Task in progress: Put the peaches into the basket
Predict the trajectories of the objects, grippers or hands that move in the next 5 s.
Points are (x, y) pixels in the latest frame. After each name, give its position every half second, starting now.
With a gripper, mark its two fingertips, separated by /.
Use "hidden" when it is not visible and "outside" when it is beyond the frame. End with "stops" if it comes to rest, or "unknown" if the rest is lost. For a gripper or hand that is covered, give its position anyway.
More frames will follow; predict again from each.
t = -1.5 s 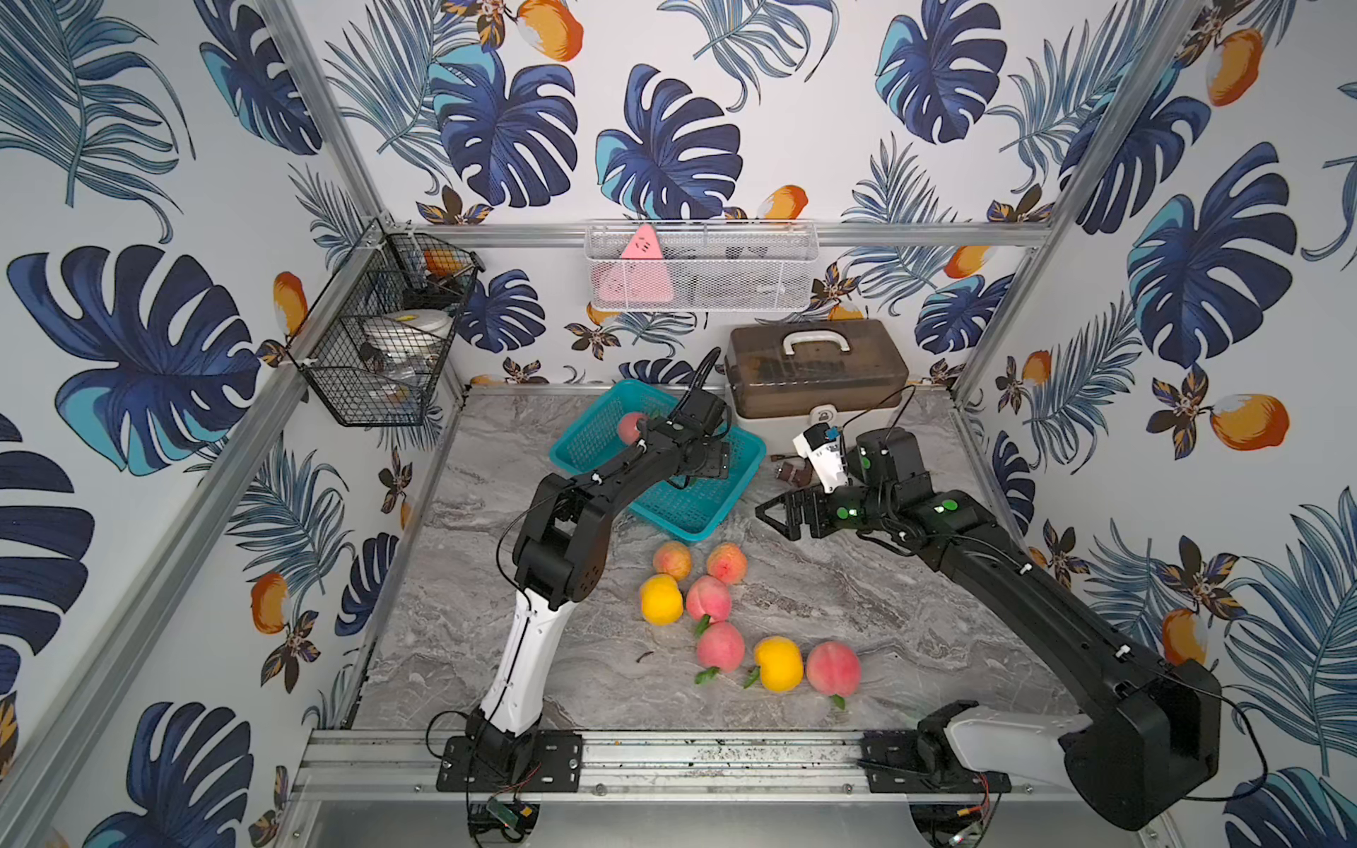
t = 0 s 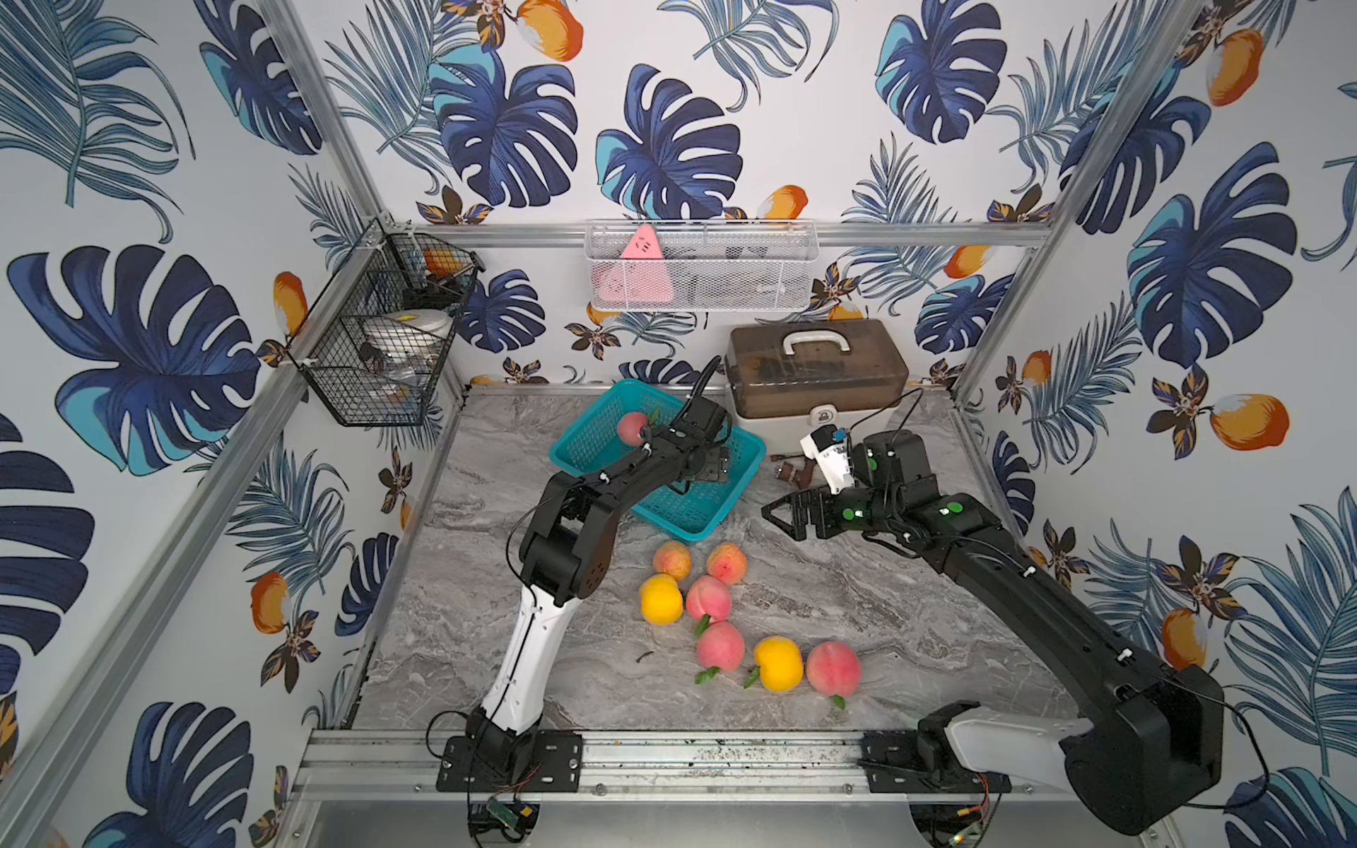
robot's left gripper: (674, 463)/(717, 466) (675, 454)/(720, 456) (669, 449)/(717, 451) (655, 469)/(707, 472) (653, 507)/(707, 516) (665, 541)/(719, 555) (680, 555)/(732, 574) (687, 568)/(737, 588) (707, 596)/(747, 621) (708, 606)/(746, 630) (715, 607)/(753, 628)
robot's right gripper: (763, 511)/(800, 500) (767, 512)/(804, 501) (772, 509)/(811, 500) (786, 537)/(830, 532) (780, 598)/(829, 587) (810, 631)/(867, 628) (810, 652)/(868, 653) (807, 659)/(865, 664) (812, 669)/(868, 674) (814, 670)/(860, 674) (810, 641)/(854, 645)

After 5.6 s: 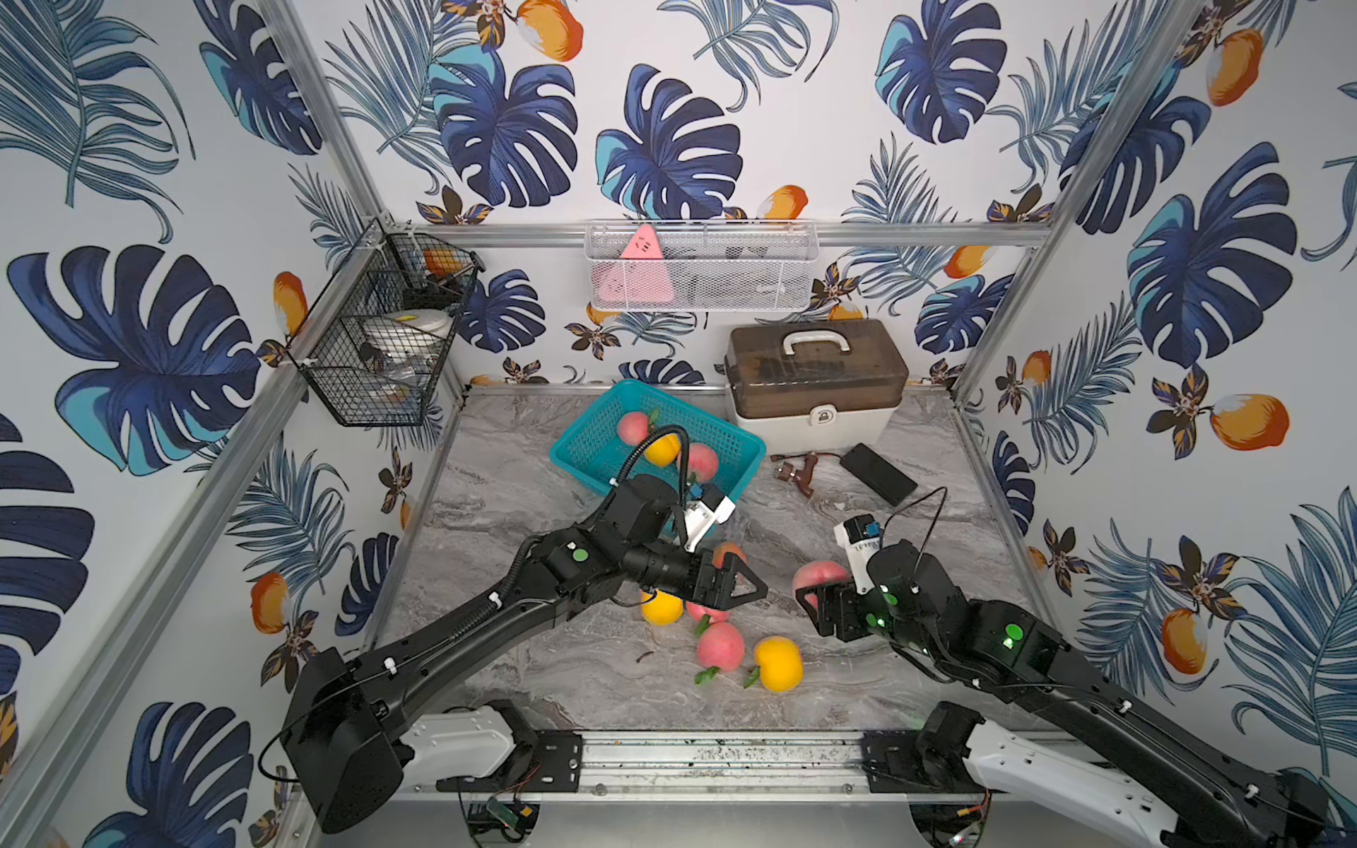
large pink peach: (821, 587) (803, 575) (785, 566) (767, 561) (760, 559) (753, 548) (736, 516) (704, 480) (670, 458) (642, 452) (634, 454)
robot's left gripper: (728, 582)/(766, 591) (739, 564)/(772, 562) (744, 561)/(778, 557) (746, 562)/(779, 556) (750, 564)/(779, 559) (754, 557)/(779, 554) (732, 510)/(761, 504) (694, 483)/(728, 479) (658, 456)/(694, 450) (632, 453)/(668, 449) (618, 452)/(654, 451)
robot's right gripper: (799, 594)/(840, 584) (776, 583)/(811, 554) (761, 588)/(790, 550) (746, 585)/(773, 545) (740, 581)/(766, 542) (737, 577)/(770, 534) (736, 557)/(776, 516) (748, 512)/(791, 484) (729, 505)/(769, 478) (716, 510)/(753, 481) (713, 510)/(749, 480)

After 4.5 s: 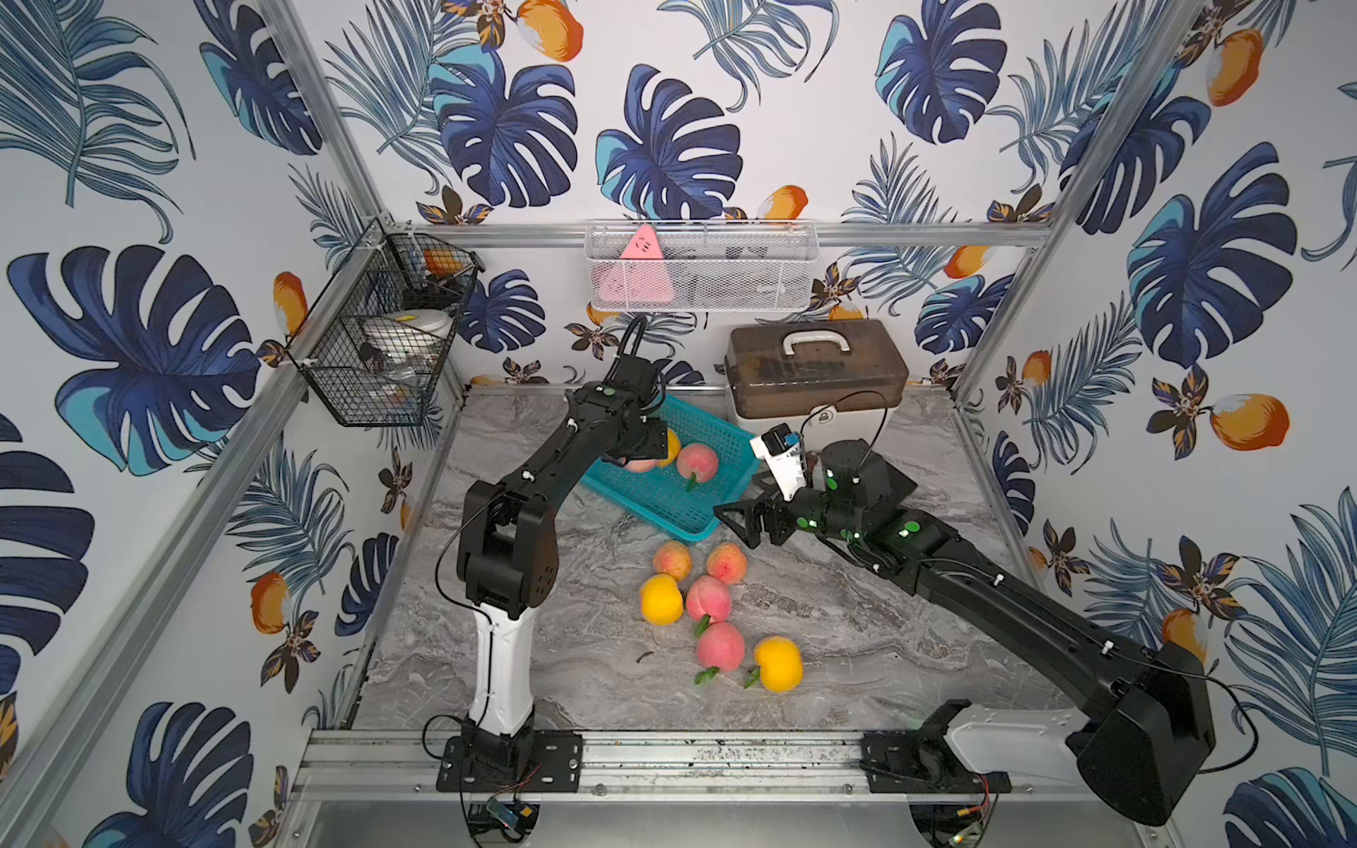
large pink peach: (640, 452) (633, 454) (628, 456) hidden hidden hidden hidden hidden (615, 464) hidden hidden
robot's left gripper: (632, 453)/(668, 449) (617, 453)/(653, 451) (608, 454)/(643, 453) (606, 455)/(641, 452) (601, 455)/(635, 452) (597, 458)/(631, 455) (596, 460)/(633, 456) (592, 452)/(633, 447) (590, 445)/(635, 440) (599, 457)/(648, 453) (615, 489)/(668, 490)
robot's right gripper: (715, 510)/(753, 481) (713, 510)/(749, 480) (713, 513)/(748, 483) (712, 513)/(747, 483) (711, 513)/(747, 483) (711, 512)/(745, 482) (713, 513)/(747, 483) (718, 512)/(752, 481) (730, 516)/(767, 486) (751, 533)/(791, 506) (769, 568)/(810, 540)

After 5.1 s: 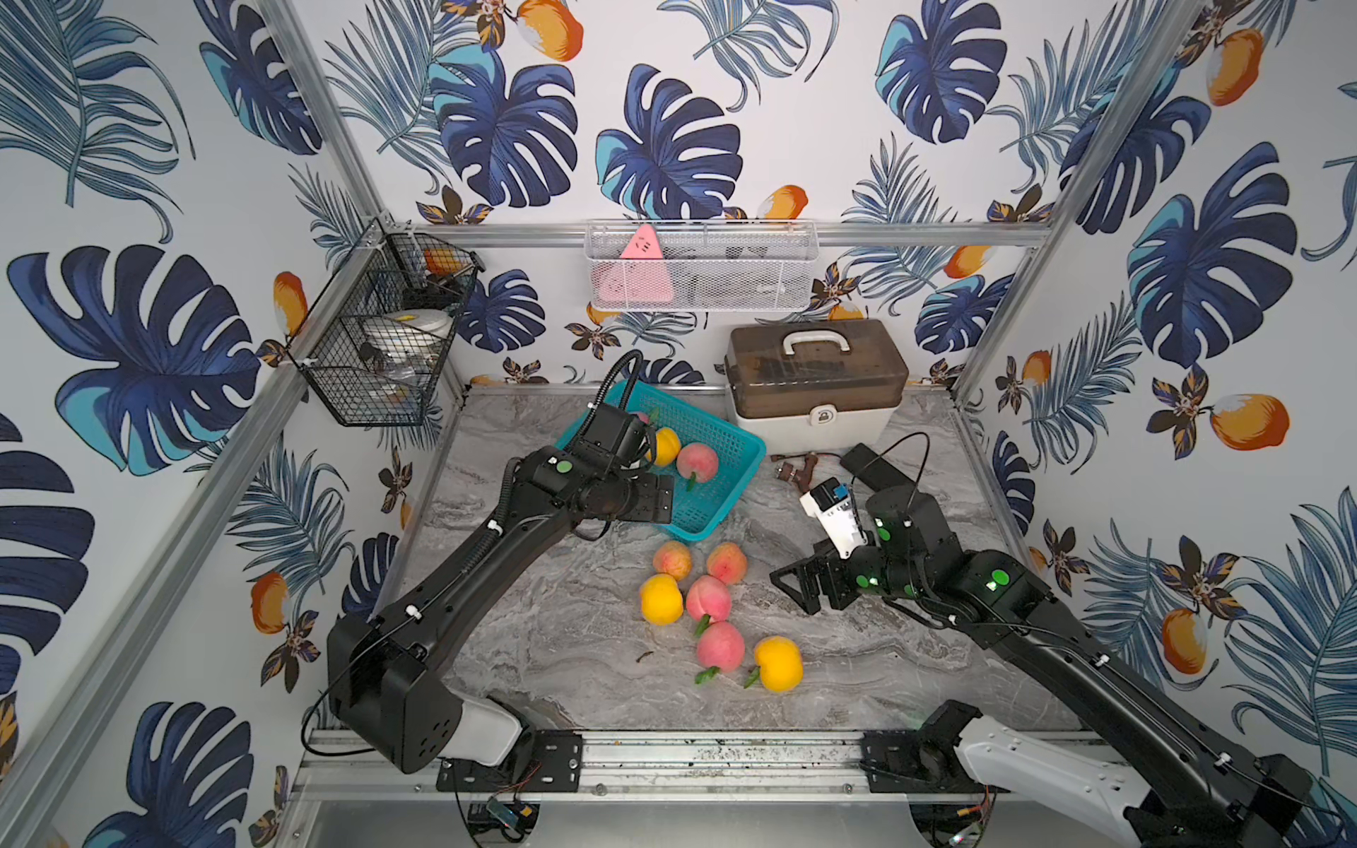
yellow peach: (662, 600) (662, 600) (662, 600) (662, 600) (662, 600) (662, 600) (661, 599) (659, 593) (661, 574) (671, 549) (674, 504)
robot's left gripper: (617, 500)/(671, 503) (625, 548)/(680, 555) (632, 573)/(687, 580) (633, 582)/(687, 589) (635, 592)/(687, 599) (637, 598)/(687, 605) (642, 598)/(683, 604) (640, 592)/(681, 598) (642, 569)/(683, 575) (648, 540)/(691, 548) (657, 495)/(699, 501)
robot's right gripper: (772, 578)/(813, 550) (769, 617)/(810, 589) (749, 640)/(786, 607) (726, 652)/(760, 615) (716, 650)/(749, 611) (714, 651)/(748, 612) (713, 650)/(746, 612) (712, 645)/(746, 607) (713, 632)/(748, 594) (714, 602)/(751, 566) (722, 566)/(758, 537)

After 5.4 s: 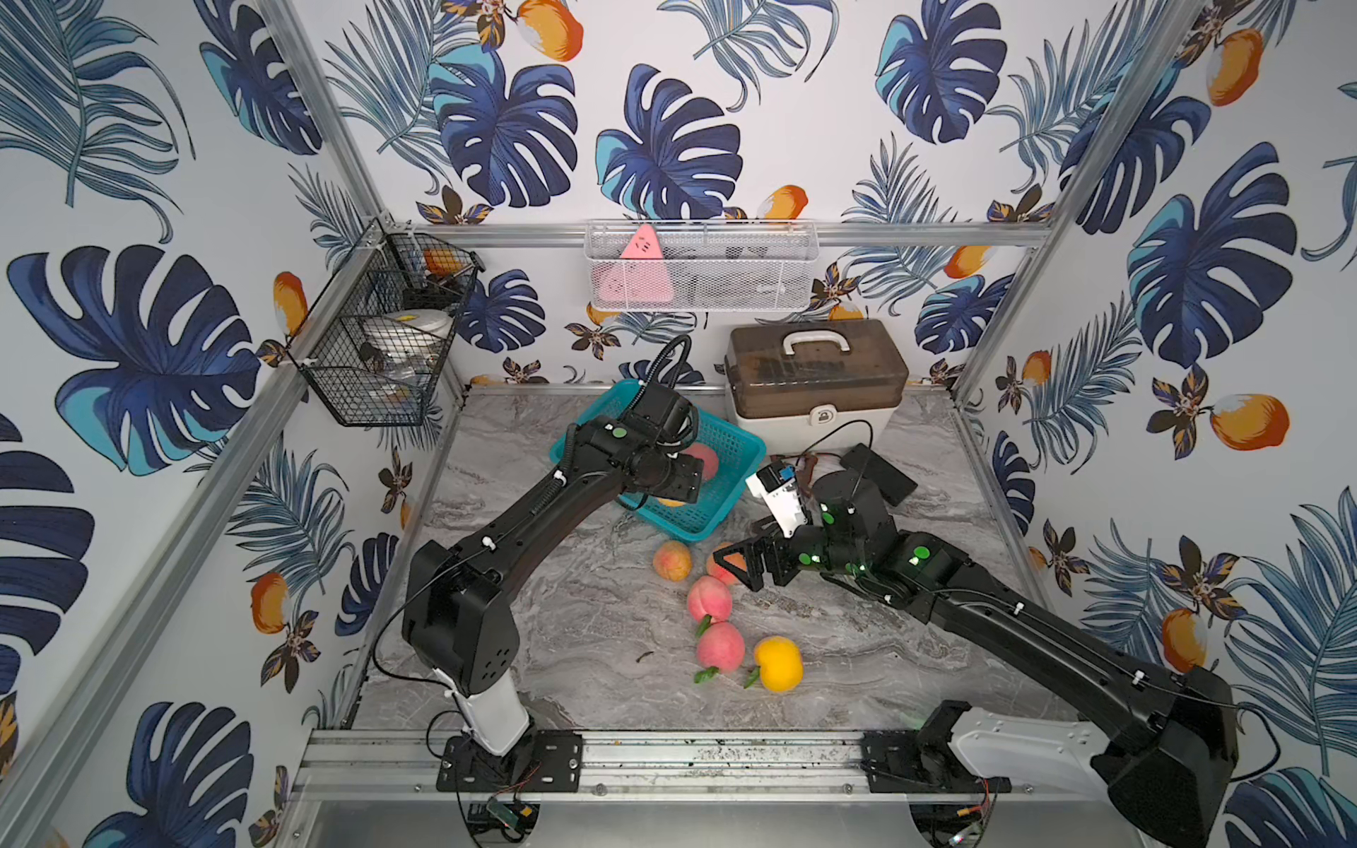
robot's left gripper: (654, 479)/(695, 485) (644, 464)/(683, 468) (642, 457)/(680, 461) (638, 460)/(675, 465) (638, 464)/(675, 469) (635, 468)/(671, 473) (633, 473)/(669, 479) (630, 473)/(666, 479) (628, 472)/(667, 479) (628, 463)/(670, 471) (631, 463)/(676, 472)
robot's right gripper: (716, 556)/(752, 528) (711, 548)/(746, 522) (713, 542)/(748, 517) (716, 532)/(750, 508) (718, 528)/(751, 505) (722, 526)/(756, 503) (724, 526)/(757, 503) (725, 525)/(758, 503) (730, 523)/(762, 501) (733, 523)/(766, 500) (740, 529)/(774, 507)

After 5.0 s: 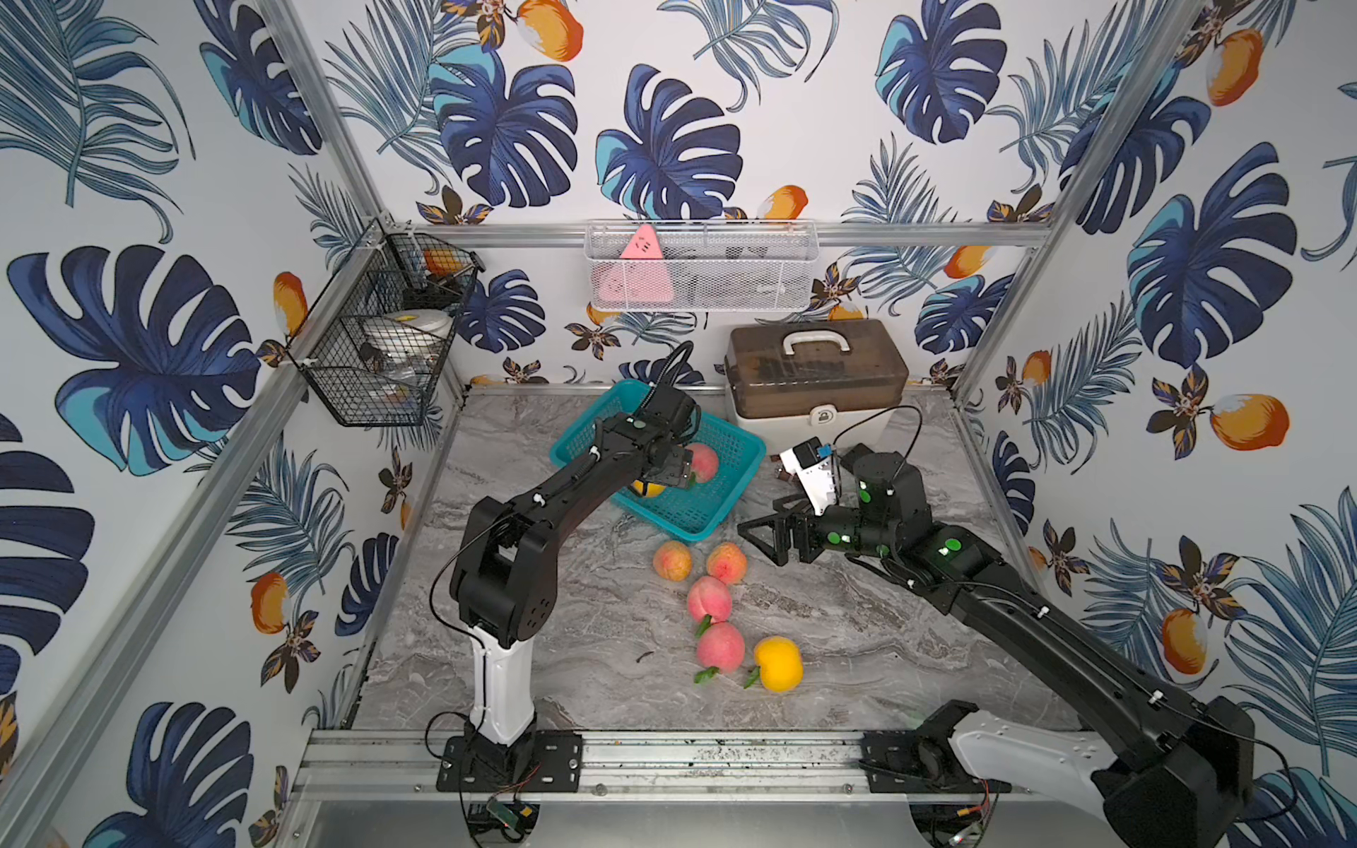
robot's left gripper: (630, 462)/(675, 471) (627, 484)/(676, 493) (632, 537)/(685, 544) (644, 560)/(695, 563) (644, 563)/(694, 566) (645, 564)/(691, 568) (650, 561)/(692, 563) (656, 560)/(691, 561) (655, 560)/(690, 563) (650, 549)/(686, 552) (654, 523)/(692, 527)
robot's right gripper: (739, 528)/(773, 505) (752, 544)/(792, 529) (738, 600)/(779, 581) (709, 640)/(741, 606) (703, 632)/(735, 596) (704, 629)/(738, 592) (704, 626)/(737, 590) (705, 624)/(738, 587) (707, 621)/(741, 584) (707, 611)/(742, 573) (705, 580)/(742, 544)

